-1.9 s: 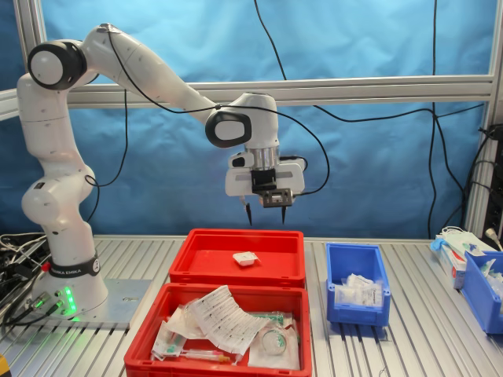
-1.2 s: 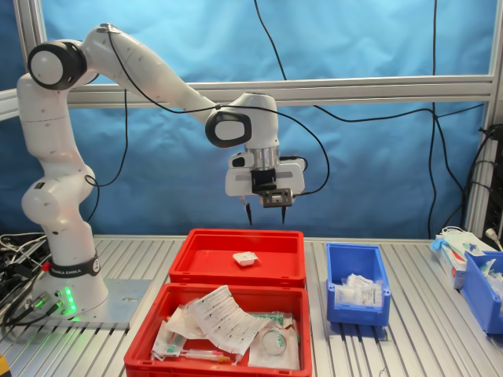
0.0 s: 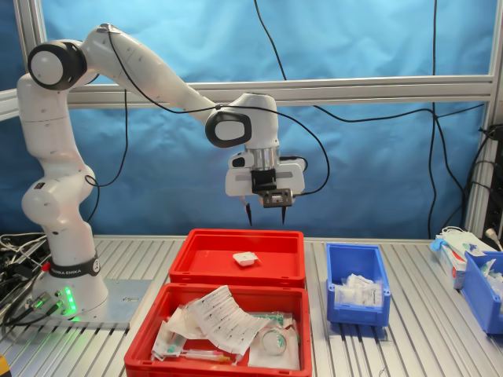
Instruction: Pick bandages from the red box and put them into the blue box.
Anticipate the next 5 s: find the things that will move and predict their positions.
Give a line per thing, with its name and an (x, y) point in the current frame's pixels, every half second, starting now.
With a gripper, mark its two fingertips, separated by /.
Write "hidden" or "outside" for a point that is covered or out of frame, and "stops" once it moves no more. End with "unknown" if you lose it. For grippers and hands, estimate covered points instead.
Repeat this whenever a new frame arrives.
gripper: (253, 220)/(283, 218) (253, 220)/(283, 218) (253, 220)/(283, 218) (249, 220)/(278, 219) (237, 225)/(265, 225) (243, 232)/(270, 230) (238, 251)/(264, 251) (238, 252)/(262, 251) (237, 255)/(261, 253) stops

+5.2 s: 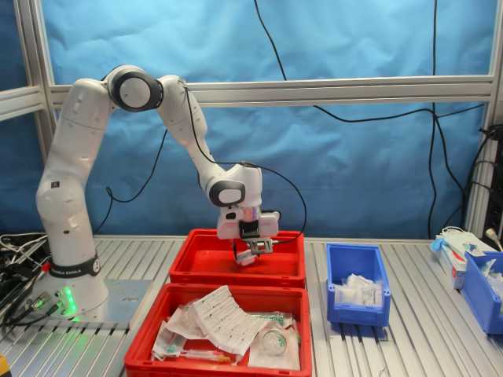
white bandage packet: (246, 258) (247, 257) (248, 256) (252, 253) (274, 239) (305, 219) (329, 208) (345, 205) (358, 212) (359, 218) (361, 228)
gripper: (236, 256)/(259, 254) (240, 255)/(255, 254) (244, 255)/(251, 255) (248, 255)/(251, 255) (272, 237)/(275, 236) (303, 219)/(307, 217) (329, 203)/(333, 201) (341, 204)/(345, 202) (355, 209)/(360, 208) (354, 217)/(359, 216) (354, 217)/(359, 215)

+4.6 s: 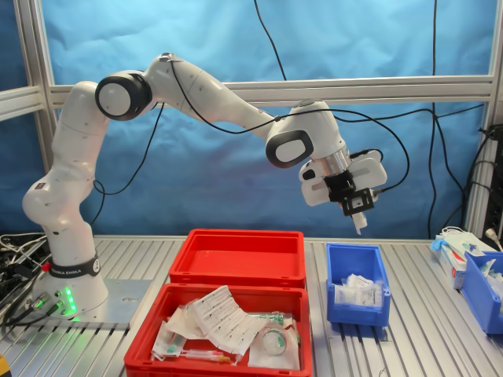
white bandage packet: (359, 219) (361, 230) (363, 240) (365, 260) (366, 280) stops
gripper: (354, 217)/(359, 216) (354, 216)/(359, 215) (354, 216)/(359, 215) (350, 218)/(362, 214) (346, 219)/(367, 213) (343, 219)/(369, 211) (342, 214)/(371, 203) (338, 212)/(367, 202) (311, 221)/(339, 212) (278, 220)/(308, 217) (263, 211)/(293, 208)

